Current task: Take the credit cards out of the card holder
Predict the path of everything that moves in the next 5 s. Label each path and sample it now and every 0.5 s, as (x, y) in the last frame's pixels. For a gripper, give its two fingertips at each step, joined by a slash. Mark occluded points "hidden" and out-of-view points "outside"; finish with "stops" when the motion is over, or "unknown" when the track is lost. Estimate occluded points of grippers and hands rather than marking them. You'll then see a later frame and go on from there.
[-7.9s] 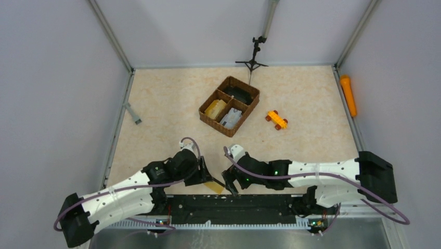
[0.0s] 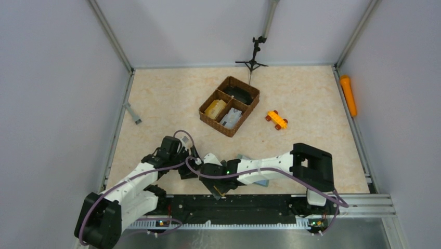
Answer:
robot's left gripper: (199, 175)/(208, 170) (198, 175)/(208, 170) (199, 176)/(208, 171) (207, 184)/(214, 177) (214, 183)/(216, 180) (213, 179)/(216, 176) (205, 177)/(211, 172) (197, 173)/(203, 168) stops
robot's right gripper: (218, 193)/(229, 182) (219, 192)/(227, 185) (220, 190)/(228, 184) (219, 191)/(226, 186) (219, 193)/(225, 188) (228, 186)/(235, 182) (220, 188)/(234, 179) (216, 191)/(232, 182) (212, 191)/(228, 182) (210, 186)/(228, 179) (210, 181)/(230, 178)

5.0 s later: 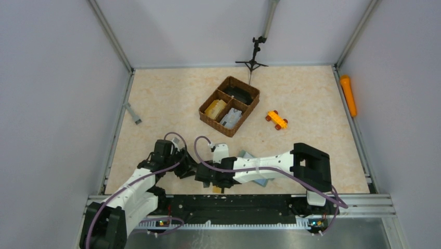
robot's right gripper: (210, 180)/(230, 178) (209, 185)/(229, 182) (217, 187)/(230, 184) (216, 188)/(233, 183) (211, 184)/(229, 180) (216, 186)/(232, 183) (219, 191)/(232, 184) (223, 192)/(231, 185) (223, 192)/(231, 184) (220, 195)/(231, 183) (222, 192)/(231, 183)

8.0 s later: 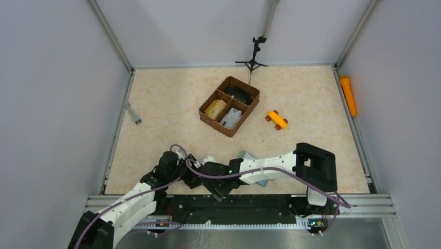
robot's left gripper: (207, 181)/(213, 172) (208, 180)/(213, 172) (208, 180)/(213, 171) (208, 180)/(213, 171) (208, 180)/(213, 171) (205, 181)/(212, 171) (201, 180)/(209, 171) (198, 176)/(207, 167) stops
robot's right gripper: (218, 197)/(227, 188) (216, 197)/(227, 187) (215, 195)/(227, 187) (215, 194)/(226, 188) (216, 193)/(225, 188) (218, 192)/(225, 188) (220, 194)/(228, 188) (223, 193)/(239, 182) (220, 193)/(235, 184) (216, 193)/(231, 184) (216, 194)/(227, 188)

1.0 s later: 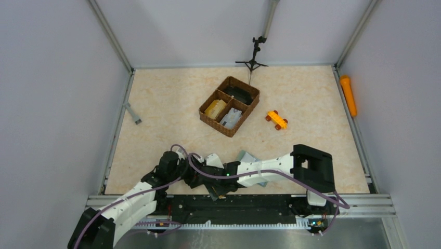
robot's left gripper: (208, 180)/(213, 171) (208, 180)/(213, 171) (208, 180)/(213, 171) (205, 181)/(212, 171) (201, 180)/(209, 171) (198, 176)/(207, 167) (198, 176)/(206, 168) (198, 176)/(206, 168) (198, 176)/(206, 168) (202, 180)/(209, 171) (206, 183)/(213, 173)
robot's right gripper: (215, 194)/(227, 187) (215, 194)/(226, 188) (216, 193)/(225, 188) (218, 192)/(225, 188) (220, 194)/(228, 188) (223, 193)/(239, 182) (219, 193)/(234, 184) (216, 194)/(231, 185) (216, 194)/(227, 188) stops

